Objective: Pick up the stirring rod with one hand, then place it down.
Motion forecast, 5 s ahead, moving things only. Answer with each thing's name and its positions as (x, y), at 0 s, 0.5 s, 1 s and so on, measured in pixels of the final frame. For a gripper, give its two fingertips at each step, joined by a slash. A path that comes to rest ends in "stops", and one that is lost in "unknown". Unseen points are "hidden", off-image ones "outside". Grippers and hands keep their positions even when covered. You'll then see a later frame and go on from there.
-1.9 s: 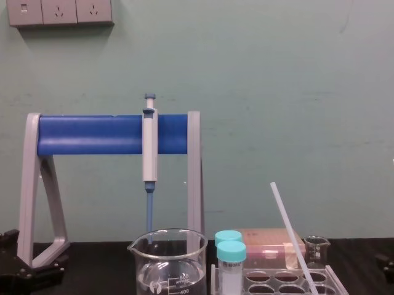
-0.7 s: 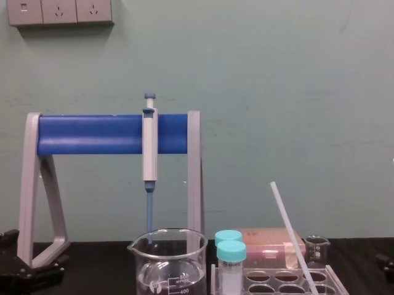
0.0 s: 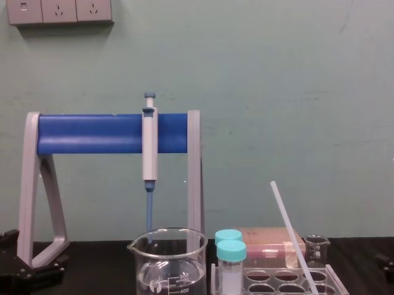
right black gripper: (380, 261)/(393, 231) (380, 260)/(393, 230) (379, 255)/(393, 225) (362, 230)/(392, 200) (343, 212)/(381, 183) (321, 203)/(356, 179) (303, 199)/(333, 180) (289, 203)/(316, 187) (277, 212)/(301, 197) (270, 217)/(293, 203) (268, 218)/(292, 205)

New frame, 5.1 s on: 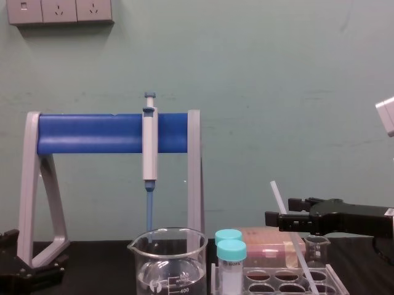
white translucent stirring rod: (299, 253) (299, 253) (302, 253) (305, 253) (304, 250) (297, 217) (288, 184) (295, 176) (302, 168) (305, 167) (306, 169)
right black gripper: (268, 218)/(292, 205) (270, 218)/(290, 205) (275, 214)/(287, 207) (281, 213)/(285, 210) (281, 210)/(285, 206) (275, 176)/(279, 174) (267, 144)/(272, 141) (275, 136)/(280, 133) (282, 129)/(288, 125) (285, 129)/(291, 124) (286, 130)/(292, 126)

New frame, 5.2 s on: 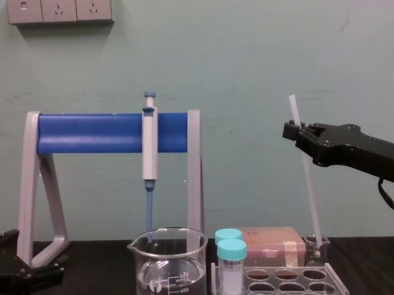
white translucent stirring rod: (307, 170) (307, 170) (307, 170) (307, 170) (307, 170) (307, 170) (303, 178) (300, 185) (298, 194) (296, 206) (294, 218)
right black gripper: (286, 131)/(293, 127) (286, 131)/(293, 127) (286, 131)/(293, 127) (286, 131)/(293, 127) (286, 131)/(293, 127) (286, 131)/(293, 127) (283, 139)/(289, 135) (279, 147)/(285, 142) (275, 155)/(281, 151) (273, 167)/(279, 162) (271, 178)/(277, 174)

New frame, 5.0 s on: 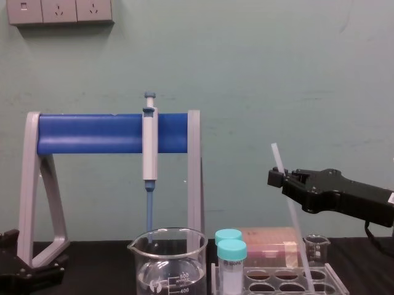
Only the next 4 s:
white translucent stirring rod: (294, 218) (296, 231) (298, 242) (299, 244) (298, 246) (297, 251) stops
right black gripper: (271, 178)/(277, 174) (272, 191)/(278, 187) (273, 204)/(278, 200) (273, 206)/(278, 202) (270, 207)/(280, 200) (264, 211)/(283, 197) (271, 209)/(297, 195) (287, 203)/(318, 193) (303, 197)/(340, 192)

